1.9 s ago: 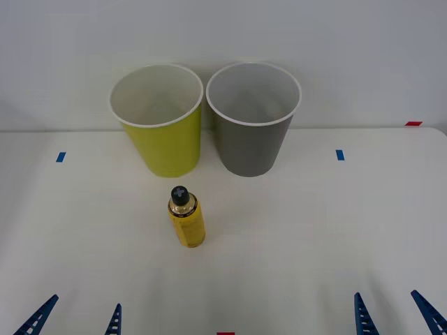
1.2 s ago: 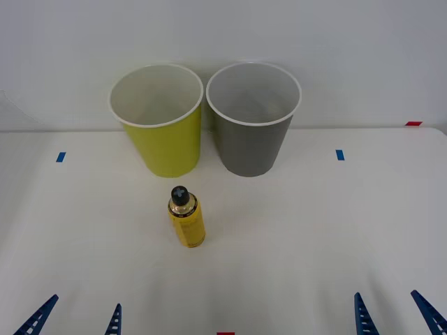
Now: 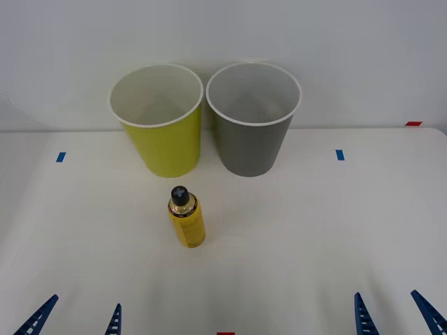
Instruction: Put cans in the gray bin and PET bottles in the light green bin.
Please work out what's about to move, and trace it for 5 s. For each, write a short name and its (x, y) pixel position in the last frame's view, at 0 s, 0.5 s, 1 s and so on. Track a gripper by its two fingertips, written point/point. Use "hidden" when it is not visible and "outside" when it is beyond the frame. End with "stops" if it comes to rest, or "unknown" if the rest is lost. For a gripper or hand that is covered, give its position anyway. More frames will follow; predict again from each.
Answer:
robot's left gripper: (116, 307)/(58, 299) (116, 307)/(58, 299) (116, 307)/(58, 299) (116, 307)/(58, 299) (119, 305)/(66, 290) (152, 292)/(107, 263) (171, 269)/(134, 237) (184, 259)/(149, 227) (192, 240)/(158, 209) (203, 226)/(168, 198) (214, 221)/(179, 194)

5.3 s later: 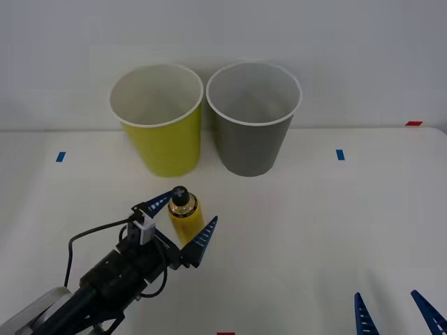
yellow PET bottle with black cap: (186, 217) (186, 219) (182, 223) (160, 202) (133, 173) (105, 145) (94, 105) (107, 58) (131, 29) (148, 23) (147, 26)
robot's left gripper: (214, 218)/(180, 193) (201, 208)/(192, 201) (196, 210)/(189, 204) (176, 189)/(168, 184) (152, 161)/(142, 156) (126, 130)/(114, 126) (113, 102)/(101, 97) (131, 44)/(120, 39) (148, 12)/(138, 8) (164, 9)/(155, 5) (163, 11)/(154, 7)

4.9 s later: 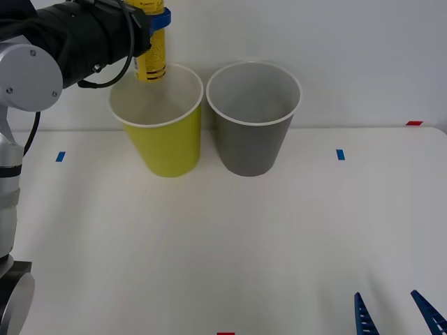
yellow PET bottle with black cap: (147, 24) (151, 33) (163, 124) (149, 128) stops
robot's left gripper: (163, 11)/(154, 8) (168, 10)/(149, 4) (166, 12)/outside (139, 76)/(87, 54) (134, 134)/(83, 115) (140, 177)/(87, 160) (137, 194)/(85, 178) (123, 228)/(71, 213) (119, 276)/(68, 261) (106, 300)/(52, 288) (103, 303)/(47, 291)

